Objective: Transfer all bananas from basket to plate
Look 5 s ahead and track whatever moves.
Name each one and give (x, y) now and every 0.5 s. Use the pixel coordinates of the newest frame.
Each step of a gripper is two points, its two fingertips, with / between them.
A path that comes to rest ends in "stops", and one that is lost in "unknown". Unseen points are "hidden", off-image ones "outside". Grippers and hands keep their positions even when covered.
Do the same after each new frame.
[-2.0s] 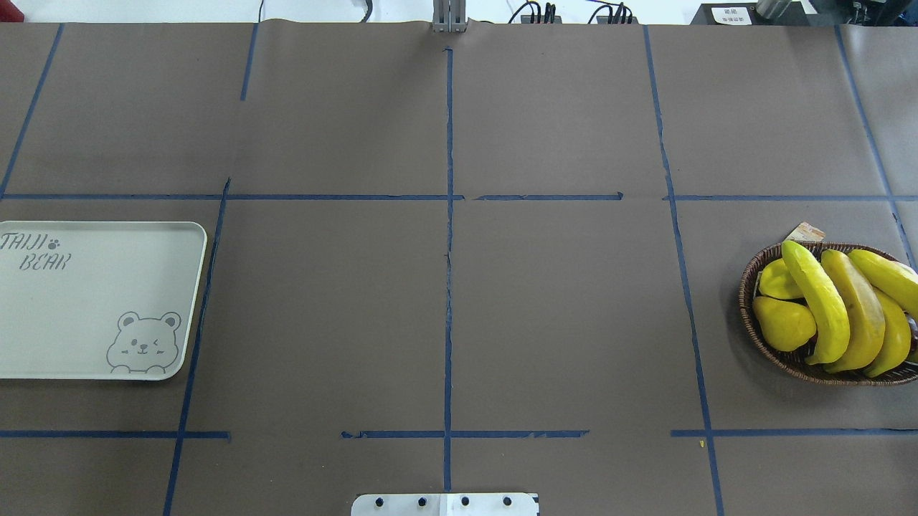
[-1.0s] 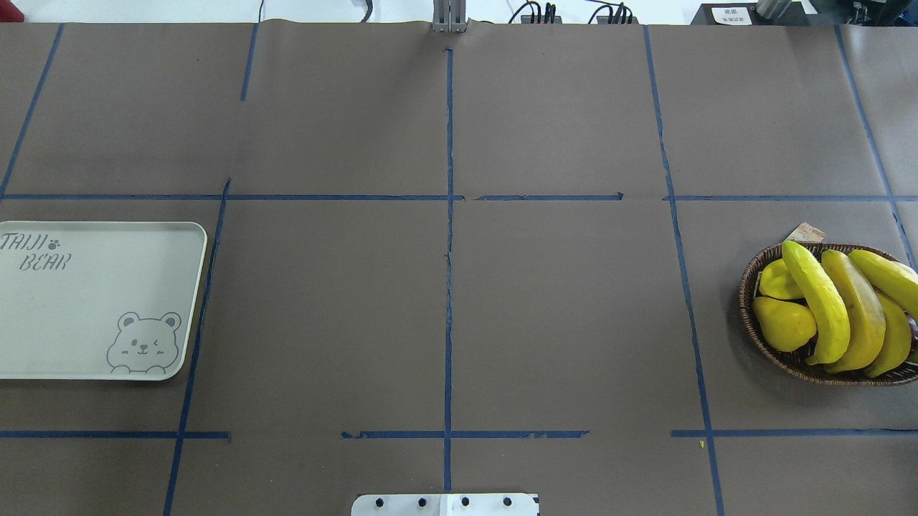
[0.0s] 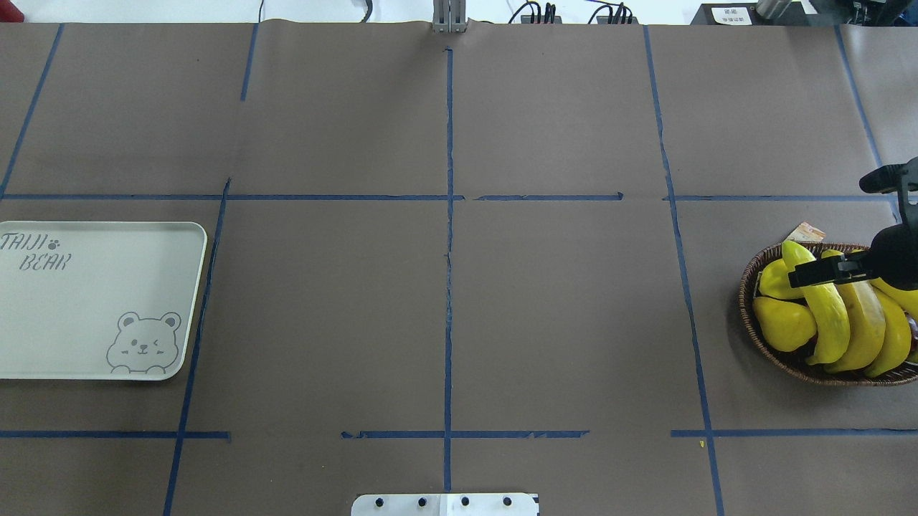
bright yellow banana: (823, 301) (823, 301) (823, 301) (823, 301) (818, 303) (819, 289) (789, 255) (751, 228) (640, 211) (538, 214) (488, 217)
robot's left gripper: outside outside outside outside outside outside outside outside outside/(13, 150) (118, 145)/(162, 135) (226, 148)/(272, 128)
robot's right gripper: (793, 280)/(848, 273) (798, 308)/(851, 301) (796, 316)/(845, 309) (801, 317)/(831, 313) (802, 317)/(825, 314) (800, 299)/(822, 297) (768, 264)/(788, 262) (709, 229)/(729, 229) (609, 220)/(630, 222) (519, 225)/(540, 228) (473, 226)/(492, 230)

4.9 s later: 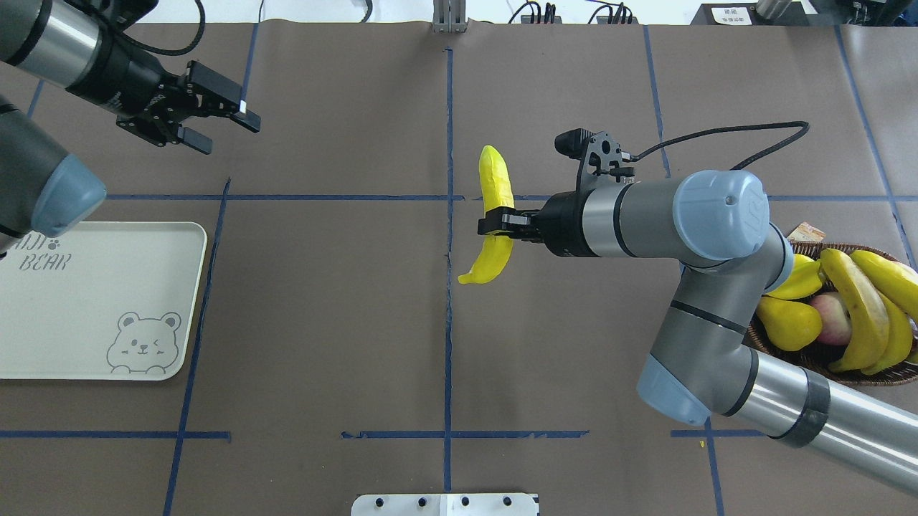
bright yellow banana: (495, 216) (459, 218) (436, 226) (424, 233) (416, 234) (416, 234) (416, 234) (417, 235) (413, 232) (381, 218) (299, 206)
robot's left gripper: (211, 148)/(256, 128) (295, 157)/(341, 136) (356, 180)/(402, 156) (392, 204)/(438, 178) (404, 216)/(445, 193) (414, 213)/(441, 198) (420, 211)/(438, 201) (421, 211)/(438, 201) (418, 211)/(435, 202) (390, 194)/(406, 184) (292, 183)/(307, 172)
robot's right gripper: (480, 227)/(499, 231) (440, 225)/(460, 230) (418, 241)/(438, 245) (404, 243)/(425, 247) (399, 243)/(420, 247) (400, 243)/(420, 247) (399, 243)/(420, 247) (392, 240)/(429, 250) (389, 237)/(439, 250) (391, 237)/(441, 250) (409, 240)/(461, 253)

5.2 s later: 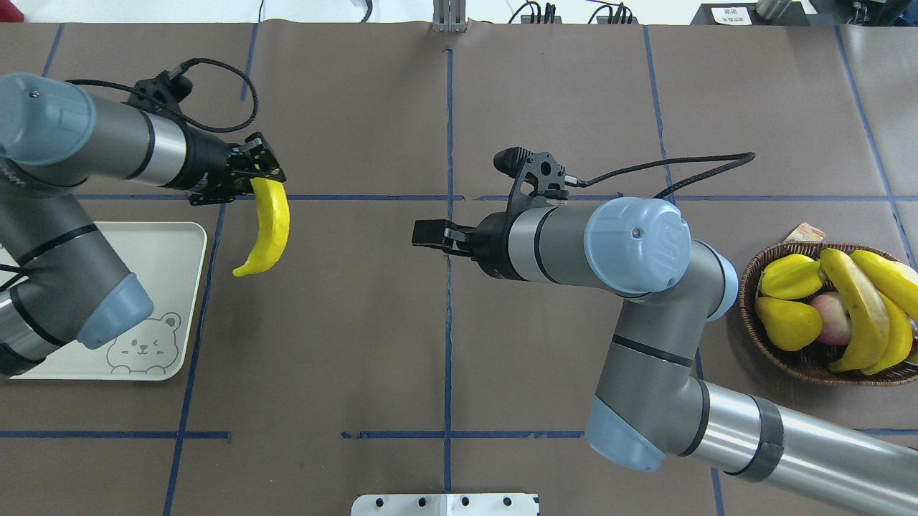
bright yellow banana: (268, 209) (131, 246) (66, 256) (11, 259) (8, 269) (7, 284) stops
robot's left gripper: (252, 189)/(268, 178) (129, 225)/(149, 215) (18, 238)/(41, 229) (3, 238)/(22, 228) outside/(15, 251) outside/(17, 244) (9, 204)/(54, 184) (38, 189)/(81, 172) stops
robot's right gripper: (424, 237)/(478, 251) (484, 225)/(543, 239) (506, 228)/(565, 240) (503, 227)/(563, 239) (501, 225)/(561, 238) (507, 224)/(568, 237) (582, 239)/(646, 243) (709, 271)/(776, 260) (788, 296)/(852, 279) (891, 296)/outside outside

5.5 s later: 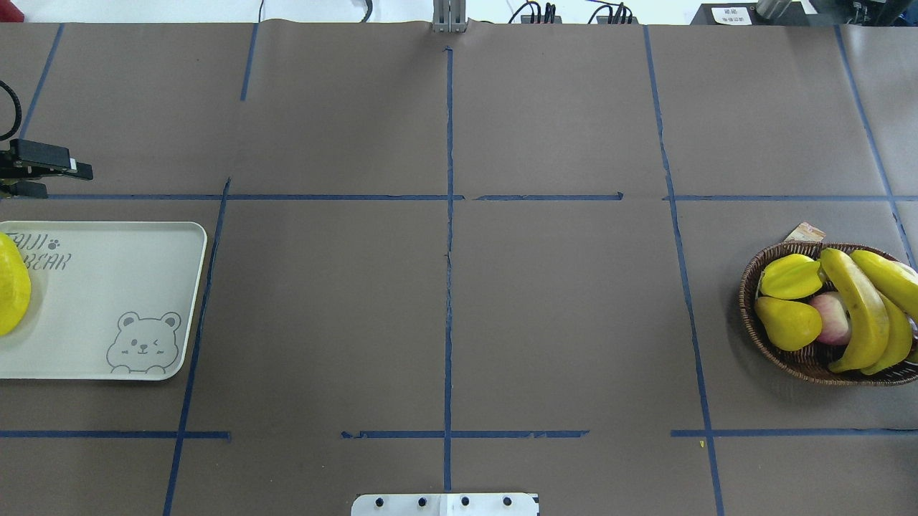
darker yellow banana: (898, 284) (898, 284) (898, 284) (898, 284) (896, 284) (897, 281) (908, 268) (879, 240) (843, 210) (806, 182) (729, 179)
robot's left gripper: (45, 191)/(88, 174) (45, 191)/(88, 174) (45, 192)/(88, 174) (44, 193)/(88, 176) (44, 193)/(88, 176) (45, 193)/(88, 176) (49, 196)/(92, 179) (50, 196)/(94, 179) (61, 190)/(103, 174) (126, 169)/(166, 150) (220, 157)/(258, 126)
robot's right gripper: outside outside (917, 338)/outside (917, 339)/outside (917, 334)/outside (917, 331)/outside outside outside (896, 254)/outside (797, 219)/(819, 214) (679, 210)/(704, 210)

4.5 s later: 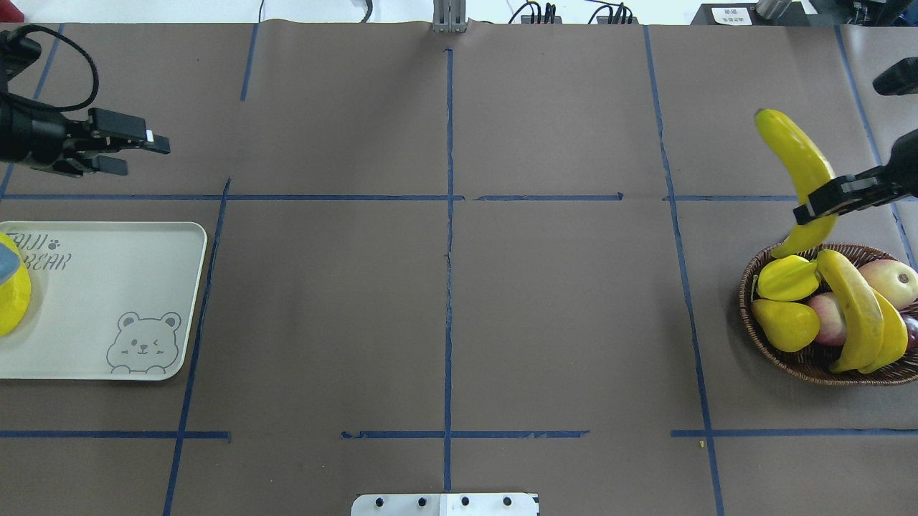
darker yellow banana: (808, 182) (731, 179) (655, 176) (558, 185) (505, 208) (463, 232) (446, 235) (442, 236) stops
robot's left gripper: (124, 169)/(164, 150) (218, 157)/(256, 127) (287, 155)/(326, 119) (331, 165)/(371, 128) (358, 174)/(399, 138) (382, 188)/(423, 148) (410, 208)/(451, 169) (426, 217)/(458, 186) (432, 214)/(457, 191) stops
robot's right gripper: (799, 219)/(822, 215) (682, 210)/(706, 210) (607, 213)/(632, 214) (529, 226)/(555, 228) (475, 263)/(500, 264) (442, 273)/(468, 273) (429, 276)/(455, 276) (425, 276)/(452, 276) stops

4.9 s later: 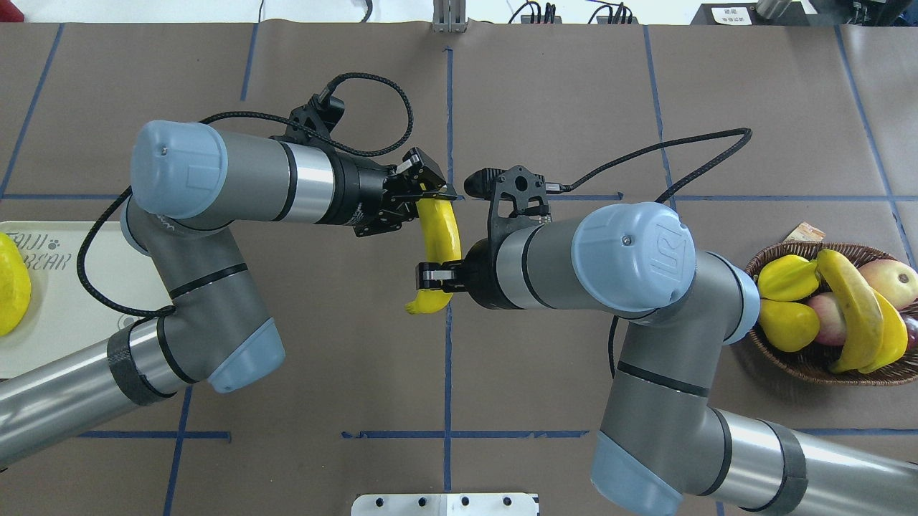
darker yellow banana: (439, 241) (440, 241) (415, 229) (371, 209) (304, 197) (204, 214) (121, 237) (79, 258) (52, 271) (40, 271) (43, 272)
robot's left gripper: (435, 210)/(452, 194) (433, 209)/(450, 193) (417, 204)/(434, 189) (355, 179)/(371, 163) (285, 167)/(303, 151) (206, 186)/(228, 174) (99, 213)/(122, 203) (55, 231)/(76, 218) (32, 242)/(51, 228) (18, 242)/(39, 226) outside/(34, 196)
robot's right gripper: (422, 280)/(449, 280) (410, 276)/(470, 276) (415, 265)/(475, 267) (439, 267)/(502, 270) (497, 233)/(562, 239) (567, 199)/(631, 202) (604, 199)/(667, 199) stops

